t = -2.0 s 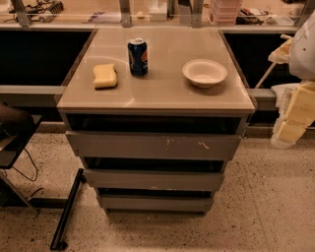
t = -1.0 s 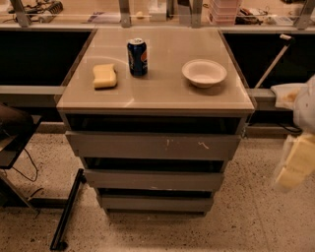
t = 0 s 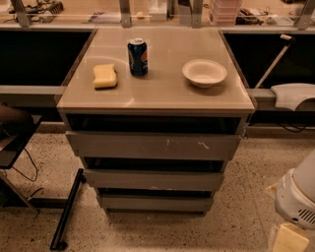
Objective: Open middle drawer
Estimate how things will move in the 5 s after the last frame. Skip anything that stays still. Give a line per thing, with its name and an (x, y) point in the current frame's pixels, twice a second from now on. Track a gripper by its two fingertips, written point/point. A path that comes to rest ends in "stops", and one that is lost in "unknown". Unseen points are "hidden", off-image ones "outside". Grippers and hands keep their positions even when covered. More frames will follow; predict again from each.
robot gripper: (266, 190)/(271, 250) (263, 190)/(266, 250) (228, 174)/(221, 248) (192, 159)/(178, 242) (185, 161)/(169, 240) (178, 163)/(160, 238) (177, 158)/(157, 229) (178, 161)/(160, 229) (180, 167)/(167, 225) (186, 166)/(171, 217) (185, 172)/(169, 220)

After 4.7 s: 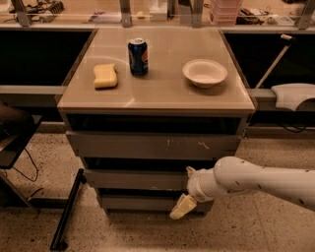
robot gripper: (188, 167)/(172, 218) (184, 174)/(167, 221) (179, 173)/(162, 219) (176, 169)/(160, 214) (179, 166)/(161, 208) (181, 165)/(162, 201) (179, 167)/(166, 191) (178, 169)/(168, 185) (178, 170)/(169, 185) (176, 171)/(169, 185) (173, 175)/(169, 185)

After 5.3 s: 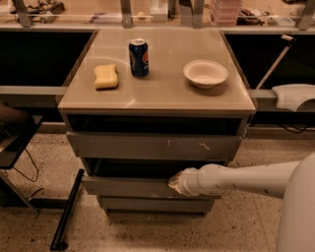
robot gripper: (171, 179)/(169, 185) (172, 192)/(171, 197) (173, 197)/(172, 202) (176, 193)/(170, 206) (183, 182)/(168, 217) (189, 172)/(169, 219) (192, 163)/(172, 210) (193, 162)/(172, 207) (192, 165)/(171, 208) (191, 167)/(171, 210) (189, 170)/(173, 204)

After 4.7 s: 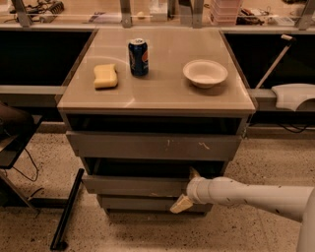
gray drawer: (154, 172) (154, 172) (154, 173) (154, 174) (154, 176) (154, 178) (154, 179) (154, 182) (154, 186) (154, 188) (154, 190)
robot gripper: (191, 167)/(171, 211) (188, 171)/(174, 201) (185, 175)/(177, 191) (184, 178)/(177, 193) (183, 181)/(177, 196) (182, 184)/(176, 198) (180, 187)/(175, 198) (181, 192)/(175, 205) (182, 198)/(175, 211) (182, 201)/(175, 215) (183, 205)/(175, 220)

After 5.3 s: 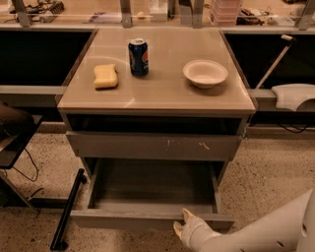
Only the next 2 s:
robot gripper: (184, 210)/(175, 223) (188, 217)/(183, 225) (191, 219)/(184, 229) (193, 218)/(181, 235) (195, 217)/(178, 240)

